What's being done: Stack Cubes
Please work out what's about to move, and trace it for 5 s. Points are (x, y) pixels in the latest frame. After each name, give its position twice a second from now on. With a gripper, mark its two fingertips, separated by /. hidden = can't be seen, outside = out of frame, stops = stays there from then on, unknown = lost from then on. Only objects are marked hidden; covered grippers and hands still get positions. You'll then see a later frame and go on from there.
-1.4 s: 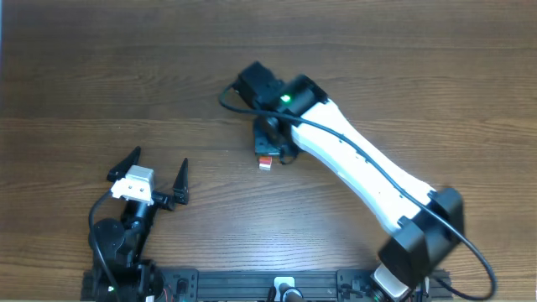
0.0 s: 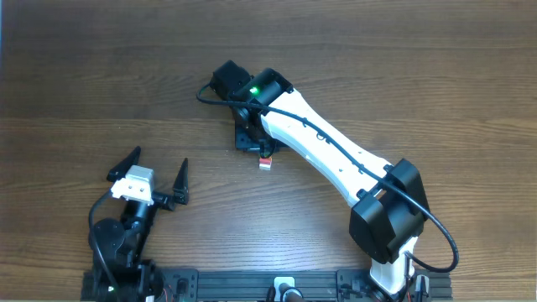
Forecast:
robot's right gripper: (262, 145)/(268, 145) (263, 142)/(269, 142) (263, 143)/(269, 142) (262, 143)/(269, 142) (254, 143)/(277, 142) (241, 124)/(283, 117) (355, 80)/(413, 79) (384, 128)/(441, 130) (378, 147)/(429, 147) (378, 151)/(428, 151) (374, 150)/(421, 151)

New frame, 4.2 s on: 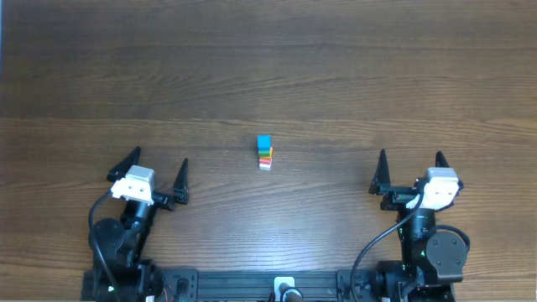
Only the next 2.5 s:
robot's right gripper: (384, 151)/(436, 152) (375, 150)/(423, 150) (374, 153)/(420, 154) stops

